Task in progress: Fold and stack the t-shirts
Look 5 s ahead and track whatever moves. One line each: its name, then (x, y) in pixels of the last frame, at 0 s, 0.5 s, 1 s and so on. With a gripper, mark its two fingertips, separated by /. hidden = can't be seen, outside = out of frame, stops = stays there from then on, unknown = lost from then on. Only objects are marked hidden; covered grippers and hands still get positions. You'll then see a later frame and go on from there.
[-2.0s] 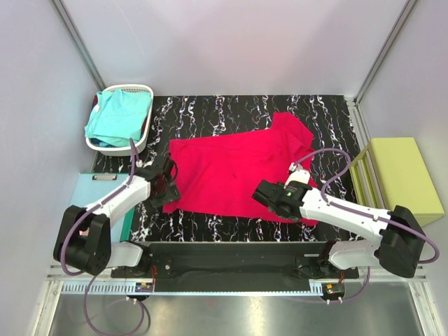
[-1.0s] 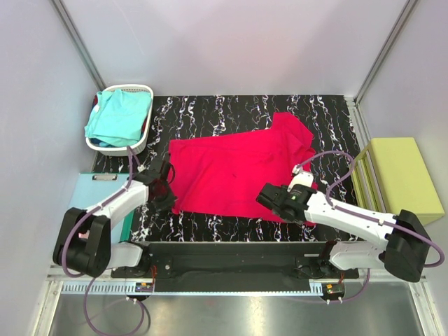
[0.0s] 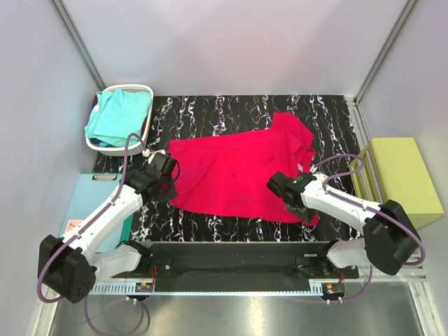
red t-shirt: (248, 173) (248, 173) (243, 158) (244, 140) (244, 128) (241, 128) (246, 122) (244, 147) (242, 140) (230, 101) (228, 116)
robot's left gripper: (172, 196)/(172, 196) (172, 196)/(172, 196) (170, 182)/(170, 182) (154, 117)/(154, 117) (140, 88)/(140, 88) (143, 77)/(143, 77) (153, 81)/(153, 81) (127, 112)/(127, 112) (144, 93)/(144, 93) (157, 71)/(157, 71) (161, 61)/(161, 61)
robot's right gripper: (297, 211)/(309, 219) (301, 215)/(301, 215) (300, 177)/(300, 177) (330, 100)/(330, 100) (342, 75)/(342, 75) (332, 68)/(332, 68) (324, 60)/(324, 60) (348, 78)/(348, 78) (341, 77)/(341, 77) (293, 50)/(293, 50) (290, 53)/(290, 53)

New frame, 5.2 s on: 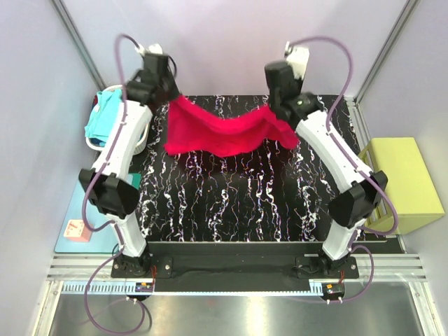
red t-shirt: (228, 130) (234, 147) (240, 163) (245, 177) (245, 185) (244, 190) stops
robot's left gripper: (173, 94)/(173, 94) (177, 135)/(177, 135) (177, 180)/(177, 180) (168, 192)/(168, 192) (157, 209)/(157, 209) (159, 225)/(163, 223) (148, 207)/(171, 194) (171, 162)/(193, 155) (179, 158)/(194, 154) (187, 161)/(192, 160) (186, 163)/(191, 162)
robot's right gripper: (290, 89)/(290, 89) (290, 136)/(290, 136) (290, 180)/(290, 180) (300, 199)/(300, 199) (309, 198)/(309, 198) (306, 213)/(306, 213) (300, 181)/(319, 193) (283, 155)/(299, 160) (279, 153)/(291, 156) (278, 155)/(285, 157) (281, 156)/(281, 156)

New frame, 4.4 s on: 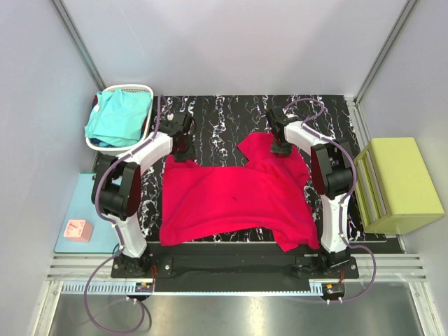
red t-shirt: (242, 195) (243, 192) (244, 189) (245, 186) (250, 179) (253, 174) (256, 170) (254, 168) (251, 166) (247, 164) (246, 164)
robot's left gripper: (186, 161)/(193, 160) (186, 163)/(192, 162) (188, 163)/(188, 163) (191, 139)/(191, 139) (192, 132)/(192, 132) (184, 126)/(187, 125) (201, 133)/(205, 132) (198, 146)/(200, 146) (197, 135)/(197, 135) (172, 131)/(178, 128) (194, 149)/(217, 147)
robot's right gripper: (278, 155)/(285, 157) (281, 156)/(282, 156) (283, 154)/(283, 154) (290, 135)/(290, 135) (293, 127)/(293, 127) (303, 119)/(307, 123) (273, 106)/(288, 113) (275, 125)/(292, 131) (286, 145)/(304, 151) (292, 163)/(311, 169) (293, 188)/(312, 196)

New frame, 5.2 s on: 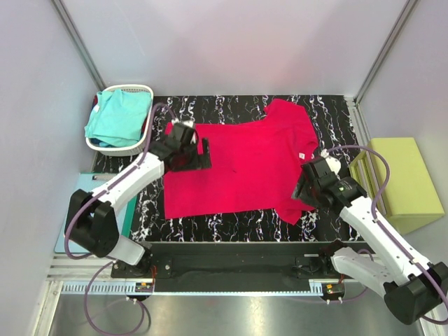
robot's left gripper: (189, 169)/(211, 166) (191, 190)/(214, 189) (190, 190)/(212, 190) (190, 191)/(212, 191) (190, 198)/(213, 197) (189, 203)/(211, 201) (186, 208)/(209, 206) (185, 209)/(208, 207) (185, 209)/(207, 206) (184, 209)/(207, 206) (178, 217)/(200, 211)
robot's right gripper: (294, 195)/(310, 202) (297, 203)/(310, 215) (298, 204)/(306, 214) (306, 208)/(307, 209) (306, 212)/(312, 218) (302, 208)/(313, 217) (304, 209)/(306, 211) (303, 211)/(309, 216) (307, 214)/(307, 214) (304, 201)/(313, 208) (305, 197)/(316, 205)

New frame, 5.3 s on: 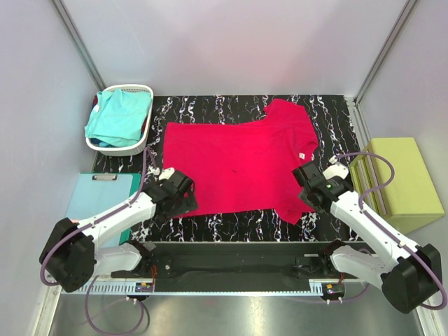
robot's left gripper: (172, 216)/(193, 208) (166, 213)/(187, 202) (169, 217)/(176, 213) (167, 221)/(175, 216) (170, 220)/(170, 220) (156, 222)/(170, 214) (162, 216)/(172, 211) (168, 215)/(169, 215) (163, 215)/(163, 215) stops
robot's right gripper: (306, 197)/(317, 205) (307, 197)/(318, 204) (307, 194)/(318, 199) (307, 192)/(318, 198) (305, 191)/(316, 196) (302, 190)/(313, 196) (302, 190)/(312, 196) (302, 190)/(312, 196) (297, 192)/(309, 199) (288, 203)/(298, 210) (292, 211)/(300, 218)

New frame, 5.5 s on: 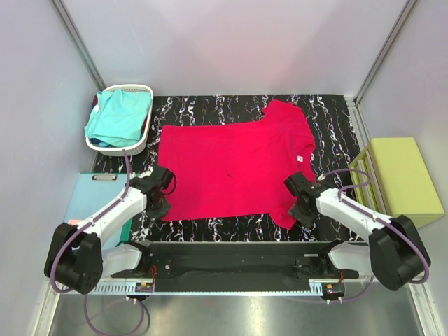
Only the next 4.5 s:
robot's right gripper: (295, 218)/(304, 225) (294, 209)/(303, 217) (295, 207)/(304, 214) (298, 211)/(301, 213) (296, 211)/(305, 218) (296, 211)/(300, 214) (293, 208)/(304, 217) (293, 206)/(305, 218) (301, 211)/(302, 212) (310, 204)/(310, 204)

